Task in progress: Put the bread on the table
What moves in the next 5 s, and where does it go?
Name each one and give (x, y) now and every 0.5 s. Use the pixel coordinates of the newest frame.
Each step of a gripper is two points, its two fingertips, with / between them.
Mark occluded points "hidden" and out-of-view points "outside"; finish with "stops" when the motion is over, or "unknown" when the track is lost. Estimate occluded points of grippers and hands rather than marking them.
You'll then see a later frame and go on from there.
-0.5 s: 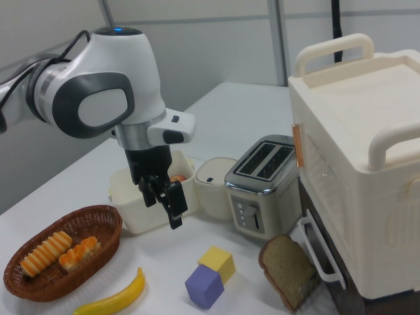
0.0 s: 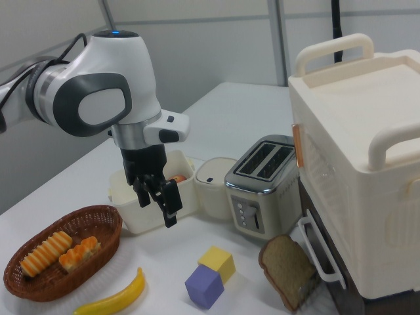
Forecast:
gripper: (171, 225)/(147, 207) (170, 224)/(147, 207) (168, 227)/(145, 209) (168, 227)/(144, 209) (168, 227)/(144, 209) (168, 227)/(144, 209) (168, 227)/(144, 209) (168, 227)/(144, 209) (168, 227)/(144, 209) (138, 216)/(115, 204) (99, 221)/(82, 211)

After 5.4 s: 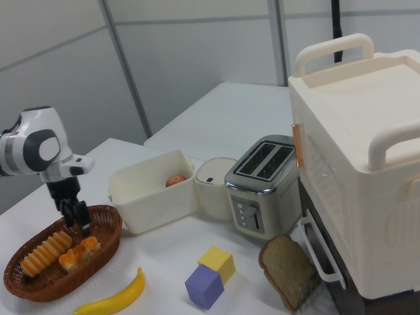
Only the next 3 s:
small golden bread with lumpy top: (79, 254) (81, 255) (79, 251) (86, 250) (112, 257) (138, 264) (156, 269)
gripper: (86, 236)/(72, 227) (84, 249)/(71, 240) (91, 256)/(83, 250) (82, 235)/(79, 234) (120, 221)/(119, 220) (158, 242)/(147, 235) (175, 233)/(153, 218)

